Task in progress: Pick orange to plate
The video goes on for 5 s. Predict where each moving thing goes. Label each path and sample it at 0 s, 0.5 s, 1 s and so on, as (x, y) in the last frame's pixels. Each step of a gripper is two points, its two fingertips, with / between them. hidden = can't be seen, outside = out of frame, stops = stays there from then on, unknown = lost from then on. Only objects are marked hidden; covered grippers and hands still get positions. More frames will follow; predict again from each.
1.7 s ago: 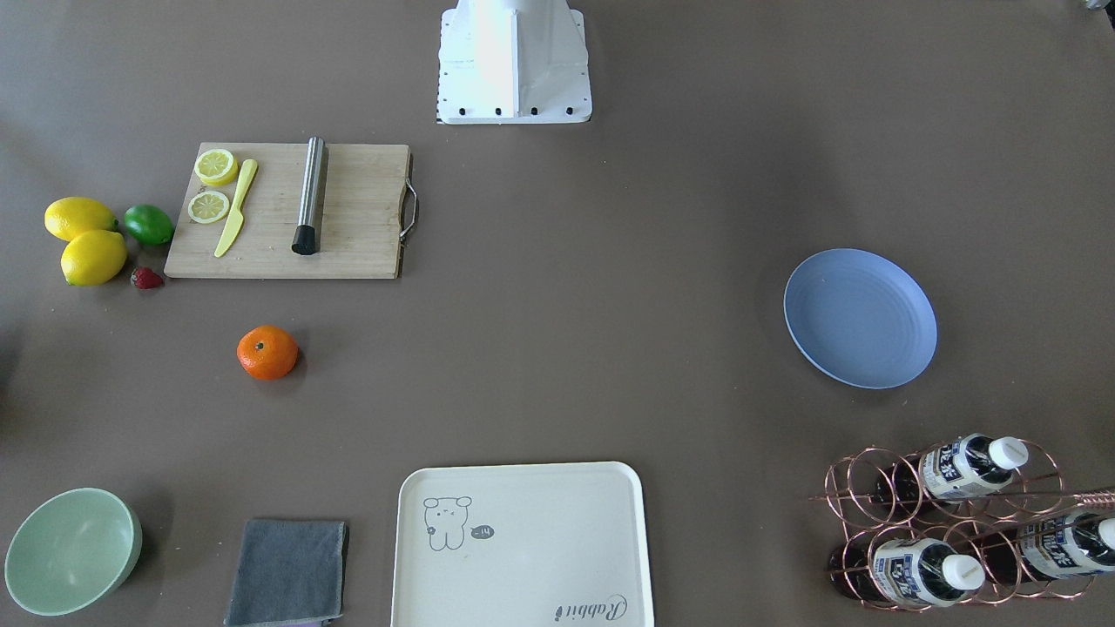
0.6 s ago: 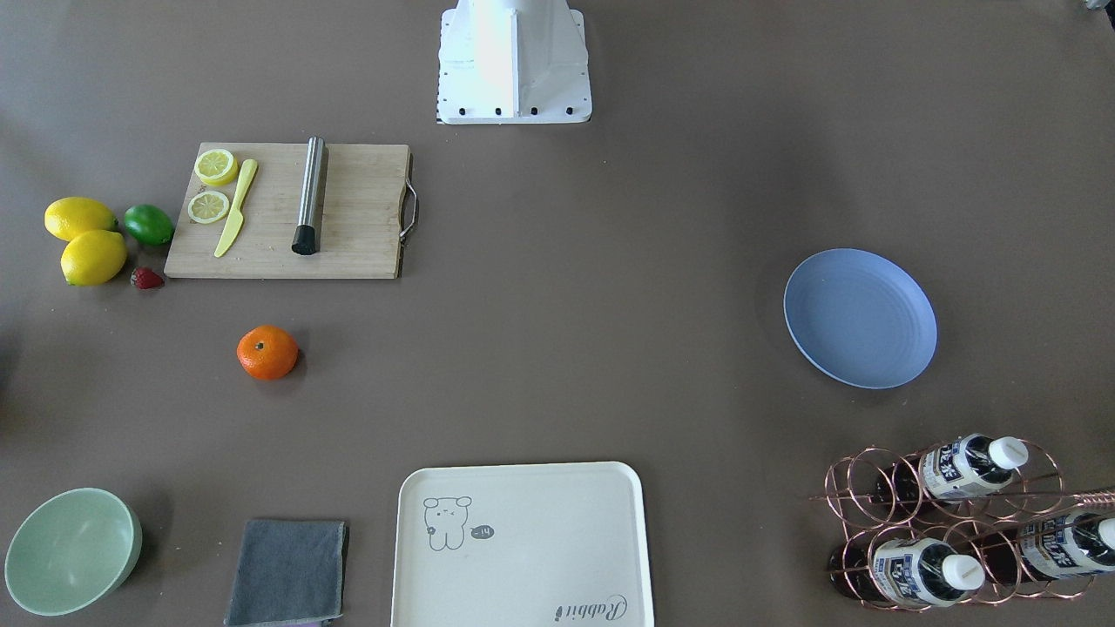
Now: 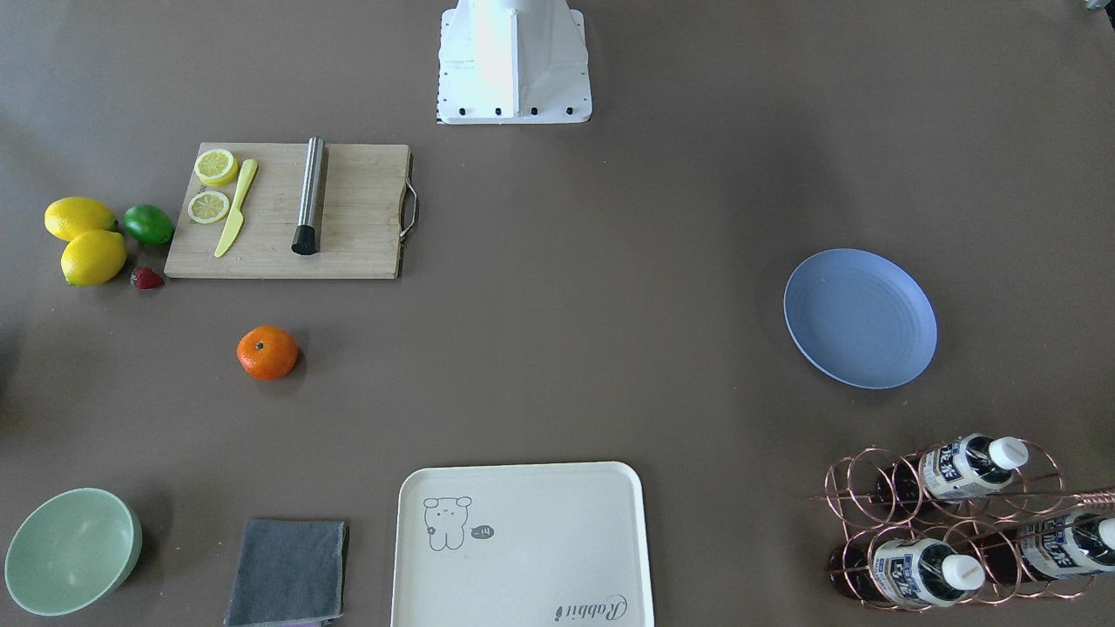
robot's left gripper: outside outside outside outside outside outside outside outside/(1074, 248) (999, 304)/(945, 289) (938, 325)/(886, 311) (933, 327)/(886, 314)

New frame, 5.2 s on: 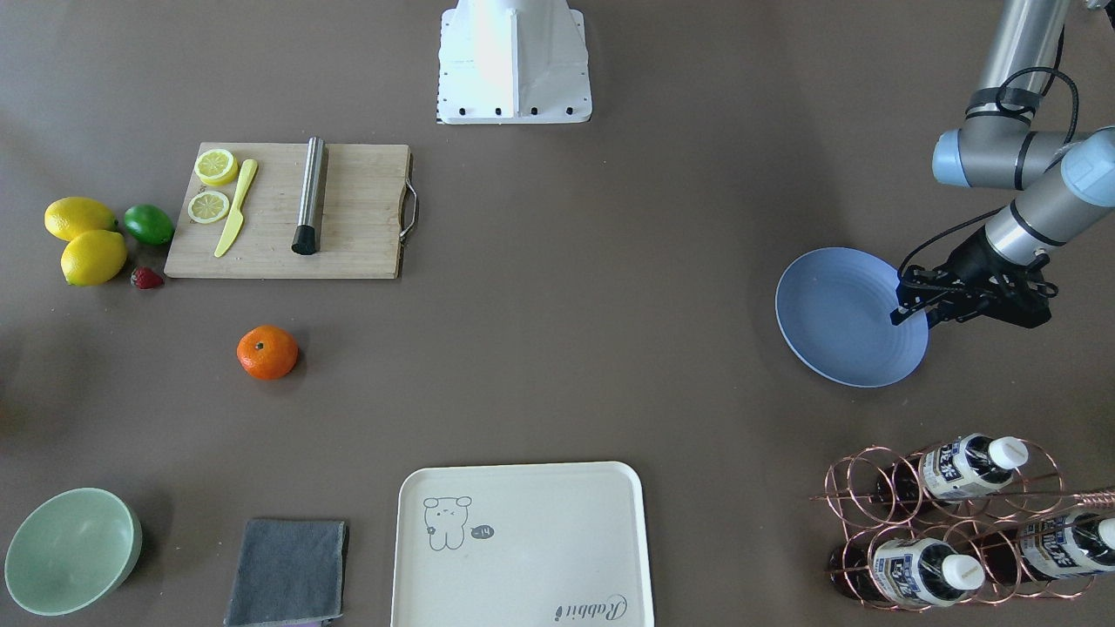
blue plate: (852, 317) (847, 311) (766, 308) (676, 305) (589, 301) (538, 279) (507, 267) stops
orange: (267, 352) (267, 352) (267, 352) (267, 352) (267, 352) (267, 352) (267, 352) (267, 352) (267, 352) (279, 350) (315, 347)
robot's left gripper: (922, 327)/(890, 318) (915, 319)/(913, 318) (912, 306)/(910, 305) (804, 302)/(802, 301) (665, 289)/(663, 289) (597, 263)/(595, 263) (575, 257)/(571, 257) (610, 284)/(581, 286) (651, 298)/(597, 303) (655, 301)/(601, 306) (666, 307)/(610, 311)
robot's right gripper: outside outside (13, 303)/outside (161, 325)/(87, 325) (242, 339)/(170, 338) (262, 349)/(191, 348) (268, 351)/(199, 350) (278, 346)/(209, 345) (290, 348)/(224, 347) (295, 357)/(232, 357) (302, 360)/(249, 360)

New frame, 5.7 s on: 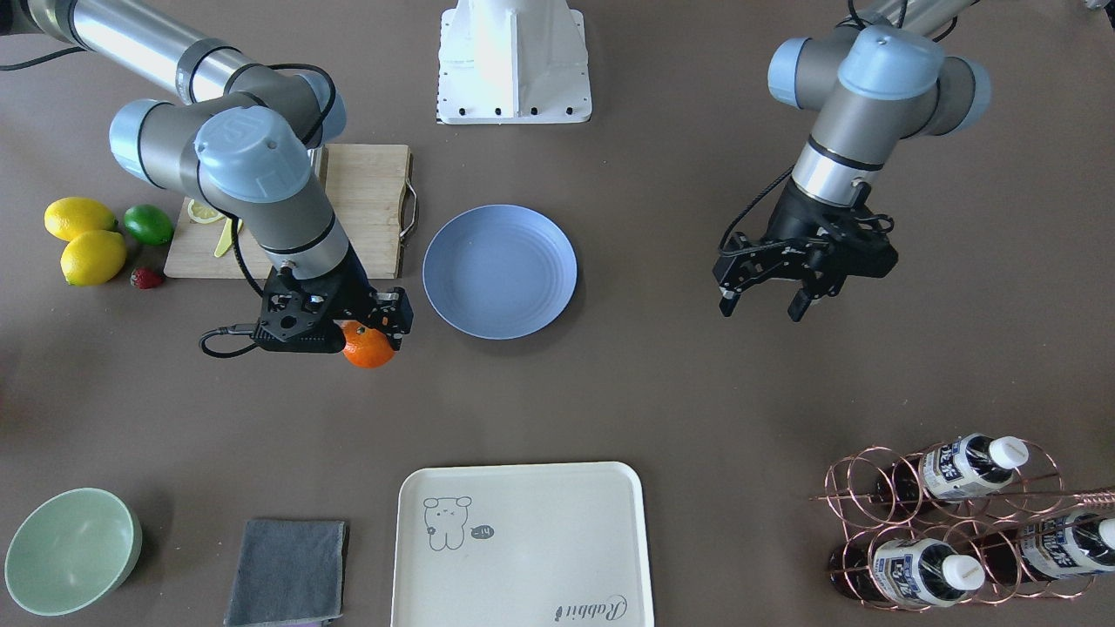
orange: (366, 341) (424, 313) (483, 285) (499, 275) stops
robot's left gripper: (788, 319)/(725, 314) (942, 302)/(876, 296) (1008, 293)/(944, 286) (1027, 295)/(964, 289) (1031, 293)/(968, 287) (1095, 289)/(1027, 281) outside outside outside outside outside
robot's right gripper: (393, 346)/(339, 345) (482, 307)/(431, 306) (516, 285)/(468, 287) (530, 276)/(482, 278) (522, 275)/(464, 277) (500, 266)/(435, 266) (364, 276)/(287, 280) (69, 281)/outside outside outside outside

